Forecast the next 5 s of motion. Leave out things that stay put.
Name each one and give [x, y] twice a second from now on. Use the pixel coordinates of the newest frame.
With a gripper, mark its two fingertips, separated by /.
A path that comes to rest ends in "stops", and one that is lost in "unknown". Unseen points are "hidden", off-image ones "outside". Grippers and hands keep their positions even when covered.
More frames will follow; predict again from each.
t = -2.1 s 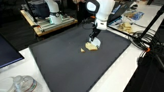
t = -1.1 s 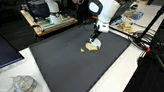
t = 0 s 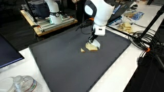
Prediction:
white dough scraper: [95, 44] [94, 44] [94, 45] [94, 45] [94, 45] [94, 45] [97, 44] [98, 39] [100, 35] [101, 30] [103, 29]
gripper: [91, 42]/[92, 42] [91, 43]/[91, 43] [90, 44]/[90, 43] [90, 43]/[90, 43] [90, 43]/[90, 43] [90, 43]/[90, 42] [93, 43]/[93, 43] [95, 41]/[95, 40] [95, 35]/[95, 35] [97, 30]/[97, 30] [98, 29]/[99, 28]

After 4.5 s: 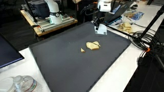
white dough scraper: [101, 29] [103, 29] [105, 29] [106, 30] [107, 33] [107, 35] [106, 35] [104, 35] [99, 33] [94, 31] [92, 32]
gripper: [97, 30]/[97, 30] [99, 28]/[99, 28] [102, 28]/[102, 28] [103, 30]/[103, 30] [103, 32]/[104, 32] [105, 36]/[105, 36] [106, 39]/[106, 39] [103, 36]/[103, 36] [95, 33]/[95, 33] [90, 31]/[90, 31] [85, 30]/[86, 29]

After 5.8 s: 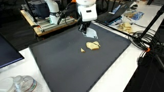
white dough scraper: [90, 33] [97, 35] [104, 37] [107, 37] [102, 38] [96, 39] [89, 41] [83, 42] [84, 42] [83, 44] [82, 46]
gripper: [84, 33]/[85, 33] [90, 36]/[91, 36] [98, 38]/[98, 37] [101, 36]/[101, 36] [97, 37]/[97, 37] [90, 40]/[90, 40] [82, 42]/[82, 42] [79, 43]/[79, 43] [80, 43]/[80, 43] [80, 44]/[80, 44] [79, 46]/[78, 46]

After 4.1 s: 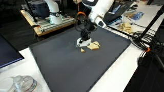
white dough scraper: [84, 42] [83, 44] [82, 46] [82, 47] [82, 48] stops
gripper: [80, 43]/[80, 43] [79, 44]/[79, 44] [78, 47]/[78, 47] [79, 49]/[79, 48] [79, 50]/[79, 49] [79, 51]/[79, 50] [79, 51]/[79, 51] [79, 50]/[79, 50] stops

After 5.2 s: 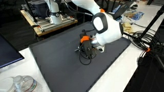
white dough scraper: [81, 48] [84, 47] [87, 46] [89, 45] [91, 42] [94, 39] [93, 37] [89, 35] [86, 33] [85, 32] [84, 30]
gripper: [77, 50]/[77, 50] [76, 50]/[76, 50] [78, 50]/[78, 49] [83, 51]/[83, 51] [84, 49]/[84, 48] [88, 43]/[88, 42] [89, 40]/[90, 39] [84, 38]/[84, 37] [83, 35]/[84, 35] [83, 36]/[83, 35] [80, 32]/[81, 32]

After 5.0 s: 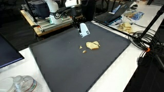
white dough scraper: [84, 30] [87, 29] [90, 29] [90, 34] [90, 40] [91, 39] [94, 35] [96, 31] [96, 29] [100, 29] [104, 29]
gripper: [80, 32]/[81, 32] [82, 27]/[83, 27] [85, 31]/[85, 30] [84, 39]/[85, 39] [84, 42]/[85, 42] [87, 38]/[87, 38] [89, 29]/[90, 29] [92, 29]/[92, 29] [93, 30]/[93, 30] [95, 28]/[96, 28] [98, 29]/[99, 29]

